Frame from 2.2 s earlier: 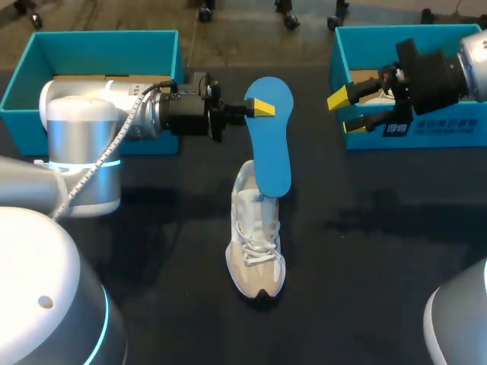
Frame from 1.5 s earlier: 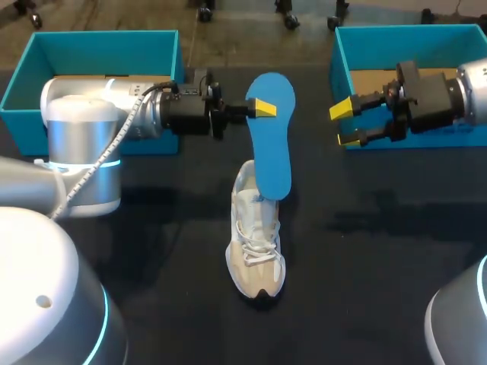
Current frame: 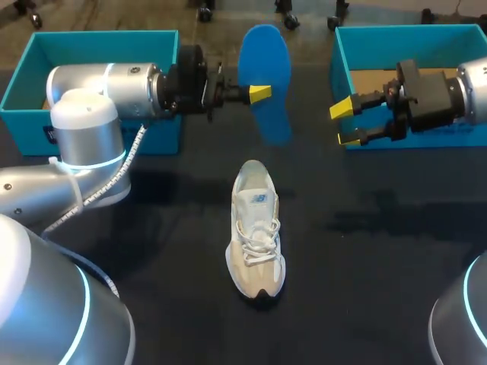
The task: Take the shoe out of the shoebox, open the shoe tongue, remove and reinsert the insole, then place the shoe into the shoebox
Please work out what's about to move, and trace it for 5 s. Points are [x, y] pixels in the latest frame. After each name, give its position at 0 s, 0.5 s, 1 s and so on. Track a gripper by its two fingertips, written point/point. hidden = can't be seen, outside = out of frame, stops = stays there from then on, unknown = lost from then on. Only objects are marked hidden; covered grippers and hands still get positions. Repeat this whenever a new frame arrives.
black and blue insole: [266, 83] [265, 81] [264, 84] [262, 97] [266, 106] [274, 110] [284, 113] [295, 113] [298, 114] [296, 116] [301, 119]
robot's left gripper: [271, 88]/[271, 90] [269, 87]/[269, 90] [269, 89]/[269, 92] [267, 98]/[267, 101] [271, 106]/[271, 108] [276, 111]/[276, 113] [290, 115]/[289, 117] [300, 113]/[300, 115] [302, 113]/[302, 115] [299, 112]/[299, 119] [278, 88]/[276, 119]
robot's right gripper: [331, 117]/[339, 139] [331, 116]/[338, 139] [331, 116]/[338, 138] [334, 112]/[340, 140] [325, 117]/[330, 145] [312, 121]/[315, 140] [298, 122]/[301, 136] [291, 124]/[293, 136] [289, 127]/[290, 135] [287, 130]/[288, 132] [293, 134]/[293, 135]

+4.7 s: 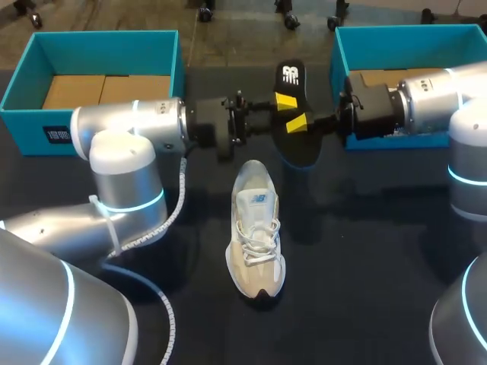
black and blue insole: [295, 117] [305, 120] [308, 105] [306, 100] [298, 96] [296, 94] [296, 94] [296, 97] [289, 104] [279, 106] [270, 113]
robot's left gripper: [295, 104]/[295, 120] [266, 82]/[264, 119] [246, 87]/[242, 130] [235, 105]/[229, 147] [227, 123]/[219, 160] [228, 121]/[220, 159] [228, 122]/[220, 159] [229, 139]/[222, 175] [229, 165]/[220, 198] [223, 174]/[215, 206] [220, 175]/[213, 207]
robot's right gripper: [287, 131]/[288, 132] [297, 133]/[298, 135] [299, 127]/[300, 127] [294, 124]/[294, 124] [288, 124]/[288, 124] [286, 121]/[286, 121] [286, 121]/[286, 121] [288, 126]/[288, 125] [278, 131]/[278, 131] [269, 131]/[269, 131] [260, 136]/[260, 136]

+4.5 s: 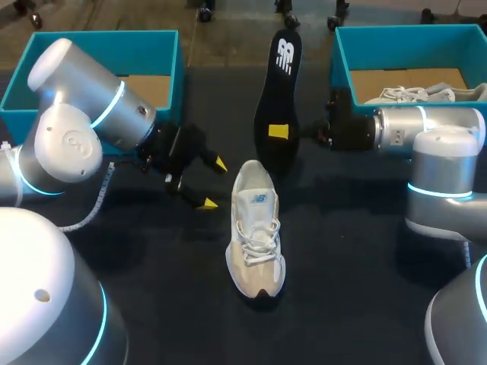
black and blue insole: [279, 106] [270, 113] [261, 120] [252, 128] [253, 131] [253, 135] [252, 146] [251, 157] [252, 162] [252, 164] [253, 169]
robot's left gripper: [223, 174]/[215, 206] [220, 175]/[213, 207] [221, 178]/[214, 210] [225, 176]/[221, 208] [227, 176]/[222, 207] [230, 175]/[226, 207] stops
robot's right gripper: [269, 131]/[269, 131] [260, 136]/[260, 136] [245, 145]/[245, 144] [243, 153]/[243, 153] [246, 159]/[246, 159] [246, 160]/[246, 159] [243, 171]/[243, 170] [243, 185]/[243, 184] [244, 195]/[244, 194] [245, 192]/[245, 189] [246, 181]/[247, 178]

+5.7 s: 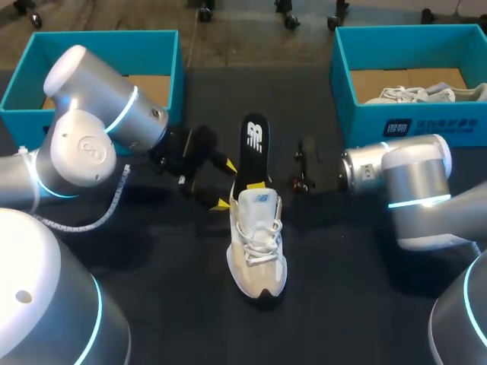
black and blue insole: [253, 176] [254, 182] [255, 181] [255, 193] [256, 200] [256, 200] [255, 206] [255, 214] [256, 215] [256, 221] [258, 226]
robot's right gripper: [247, 192]/[247, 191] [246, 195]/[246, 195] [247, 178]/[248, 177] [249, 188]/[249, 188] [246, 197]/[246, 197] [248, 181]/[248, 182] [245, 191]/[245, 191] [245, 200]/[245, 200] [248, 184]/[249, 186] [246, 196]/[246, 196] [247, 199]/[248, 200]

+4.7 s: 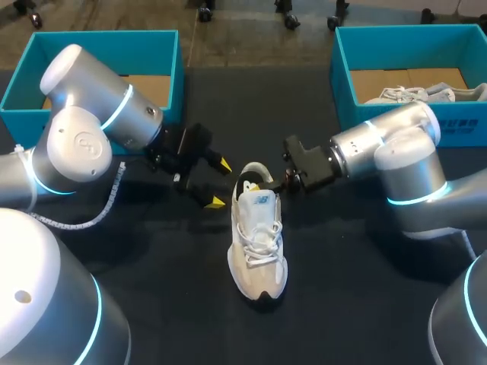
robot's left gripper: [227, 175]/[222, 204] [228, 172]/[222, 202] [227, 170]/[222, 200] [228, 172]/[223, 201] [229, 173]/[224, 203] [227, 175]/[222, 205] [225, 174]/[220, 205] [222, 172]/[215, 203] [208, 156]/[198, 188] [195, 143]/[183, 174] [195, 143]/[183, 173]
robot's right gripper: [245, 201]/[245, 201] [248, 192]/[251, 194] [252, 179]/[255, 181] [254, 186]/[254, 186] [250, 180]/[254, 182] [247, 175]/[251, 177] [247, 158]/[252, 159] [256, 142]/[261, 143] [267, 152]/[267, 152] [266, 150]/[266, 150] [257, 144]/[257, 144]

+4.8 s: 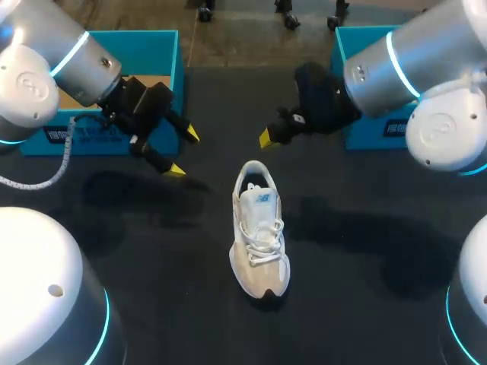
robot's right gripper: [261, 144]/[261, 144] [252, 146]/[252, 146] [249, 145]/[249, 145] [253, 150]/[253, 150] [243, 163]/[243, 163] [248, 178]/[248, 178] [253, 193]/[253, 193] [253, 204]/[253, 204] [256, 205]/[256, 205] [257, 192]/[257, 192] [253, 198]/[253, 198]

